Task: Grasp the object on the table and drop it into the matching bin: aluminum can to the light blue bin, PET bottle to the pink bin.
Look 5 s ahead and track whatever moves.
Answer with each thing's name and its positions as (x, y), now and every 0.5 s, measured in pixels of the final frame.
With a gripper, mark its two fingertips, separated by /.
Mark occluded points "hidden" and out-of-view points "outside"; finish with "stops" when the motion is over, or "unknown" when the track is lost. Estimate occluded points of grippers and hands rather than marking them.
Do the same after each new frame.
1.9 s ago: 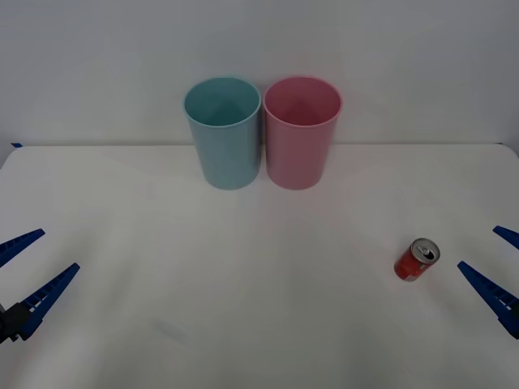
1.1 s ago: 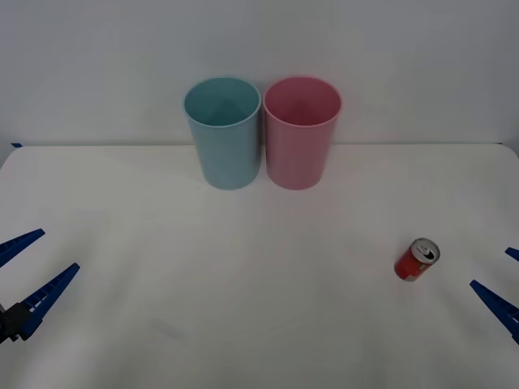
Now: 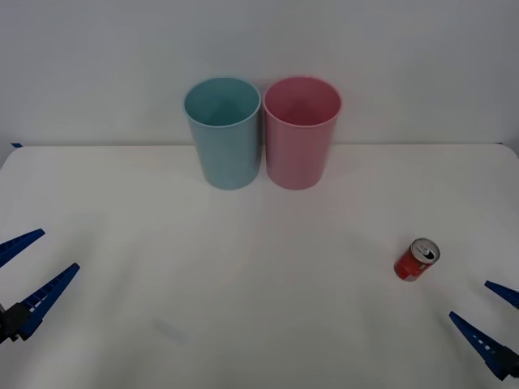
red aluminum can: (417, 259) (417, 259) (417, 259) (417, 259) (417, 259) (417, 259) (416, 255) (423, 244) (422, 223) (403, 183) (373, 147)
robot's right gripper: (457, 313)/(489, 285) (429, 299)/(462, 276) (407, 280)/(442, 260) (392, 264)/(429, 247) (385, 258)/(423, 242) (396, 253)/(411, 246) (402, 249)/(405, 248) (410, 240)/(413, 239) (408, 217)/(411, 216) (387, 182)/(389, 180) (360, 139)/(362, 137)

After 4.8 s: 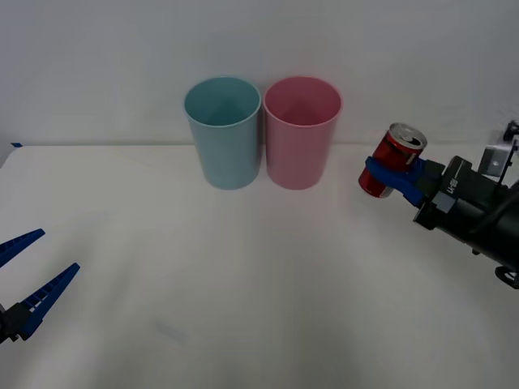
red aluminum can: (392, 160) (345, 129) (298, 97) (258, 67) (230, 49) (220, 49) hidden hidden hidden hidden hidden
robot's right gripper: (372, 153)/(374, 151) (327, 123)/(329, 121) (278, 94)/(280, 91) (240, 61)/(242, 59) (216, 43)/(219, 42) (207, 45)/(210, 44) (189, 52)/(226, 37) (194, 57)/(235, 38) (231, 102)/(263, 74) (279, 146)/(300, 111) (326, 178)/(344, 140)

